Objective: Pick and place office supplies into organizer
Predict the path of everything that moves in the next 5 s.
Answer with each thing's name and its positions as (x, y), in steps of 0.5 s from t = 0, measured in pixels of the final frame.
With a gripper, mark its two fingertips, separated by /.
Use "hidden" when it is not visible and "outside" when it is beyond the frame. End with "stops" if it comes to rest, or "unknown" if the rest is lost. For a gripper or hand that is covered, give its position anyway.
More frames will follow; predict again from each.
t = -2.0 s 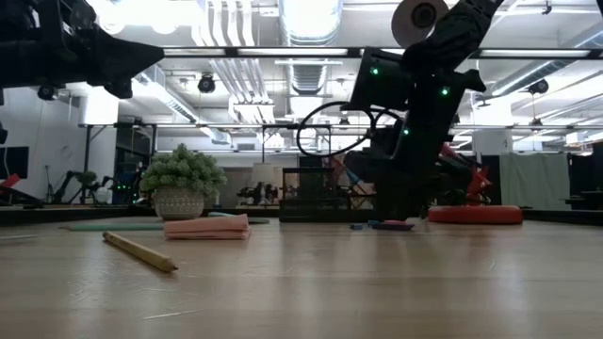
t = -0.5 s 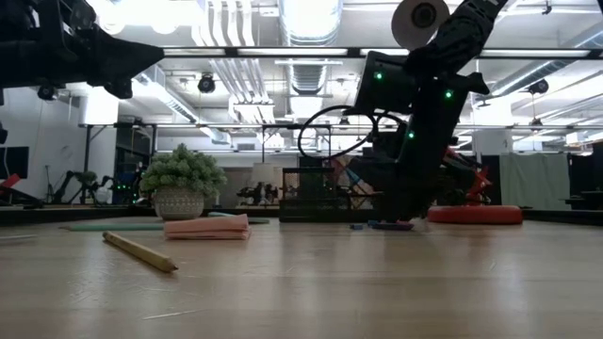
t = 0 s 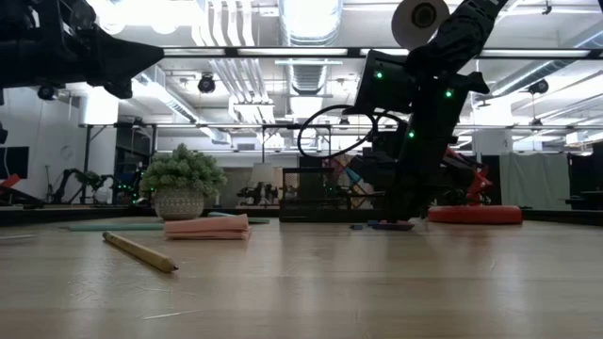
pink eraser: (396, 223) (396, 223) (394, 223) (381, 216) (366, 202) (351, 189) (336, 177) (318, 167) (314, 168) (314, 171) (307, 167)
robot's right gripper: (395, 226)/(401, 225) (393, 224)/(398, 223) (391, 222)/(396, 221) (379, 210)/(384, 210) (365, 198)/(369, 198) (351, 186)/(355, 185) (338, 174)/(341, 173) (316, 164)/(317, 163) (312, 165)/(313, 164) (312, 170)/(313, 169) (305, 166)/(306, 165)

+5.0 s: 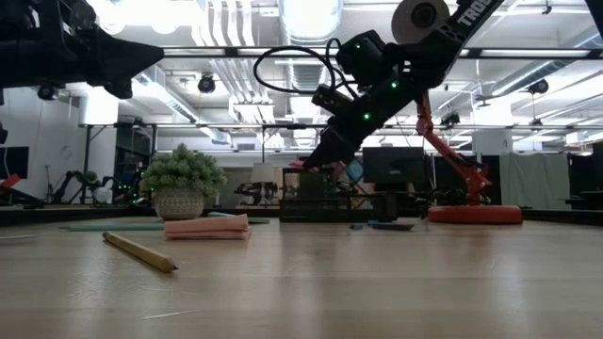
pink eraser: (307, 167) (311, 173) (314, 193) (312, 186) (315, 192) (317, 194) (319, 194) (319, 194) (319, 195) (323, 206) (325, 215)
robot's right gripper: (305, 166)/(306, 165) (310, 173)/(311, 172) (313, 193)/(314, 191) (311, 186)/(311, 184) (316, 192)/(316, 190) (319, 196)/(319, 193) stops

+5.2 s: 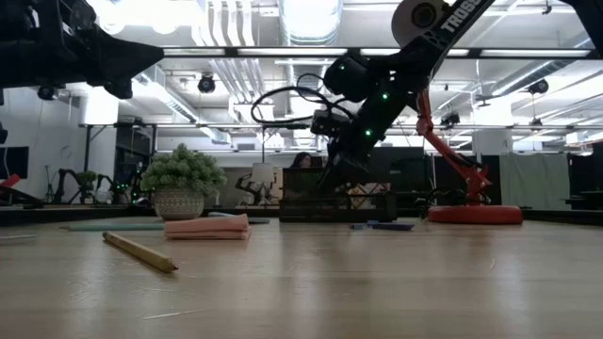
robot's right gripper: (319, 192)/(319, 187) (314, 181)/(316, 178) (335, 189)/(340, 187) (368, 200)/(376, 198) (381, 207)/(390, 206) (392, 218)/(403, 216) (395, 227)/(405, 225) (396, 232)/(406, 229) stops

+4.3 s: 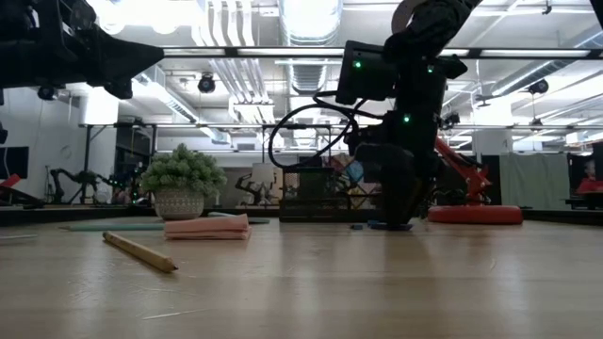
dark blue eraser: (391, 227) (387, 223) (383, 219) (380, 216) (351, 200) (322, 185) (306, 177) (309, 183) (312, 189) (315, 193) (317, 194)
robot's right gripper: (398, 231)/(403, 230) (400, 231)/(403, 230) (394, 221)/(397, 221) (385, 211)/(387, 210) (350, 186)/(352, 185) (325, 174)/(326, 173) (308, 184)/(309, 182) (311, 192)/(312, 189) (316, 187)/(315, 183) (321, 189)/(320, 186) (322, 190)/(321, 186)

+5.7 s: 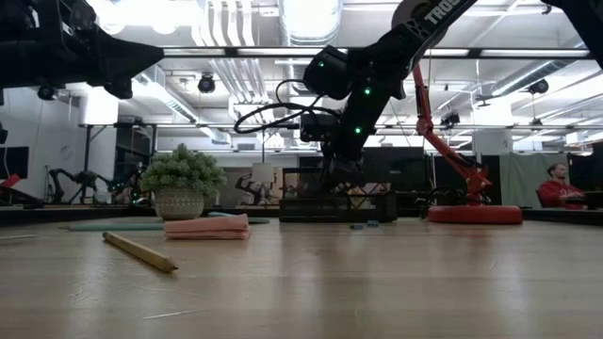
dark blue eraser: (318, 195) (318, 211) hidden hidden hidden hidden hidden hidden hidden hidden hidden
robot's right gripper: (322, 191)/(321, 186) (322, 192)/(321, 185) (321, 191)/(321, 185) (317, 191)/(317, 184) (324, 190)/(324, 184) (358, 202)/(356, 196) (379, 219)/(376, 211) (379, 225)/(376, 217) (377, 227)/(374, 220) stops

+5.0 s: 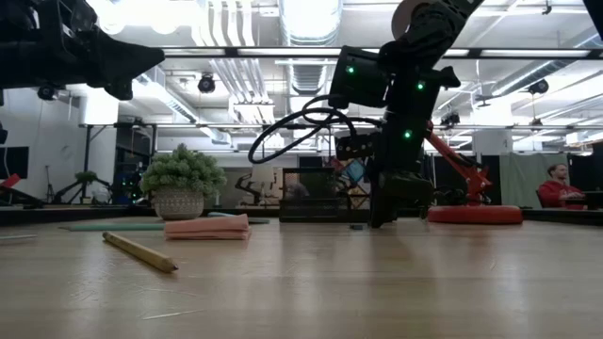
small blue binder clip: hidden hidden hidden hidden hidden hidden hidden hidden hidden (346, 187) (326, 169)
robot's right gripper: (377, 227)/(376, 223) (379, 227)/(378, 223) (381, 228)/(379, 225) (381, 229)/(380, 227) (381, 228)/(380, 228) (381, 227)/(381, 227) (381, 217)/(381, 217) (378, 212)/(378, 212) (377, 211)/(377, 211) (355, 193)/(355, 193) (329, 167)/(329, 167)

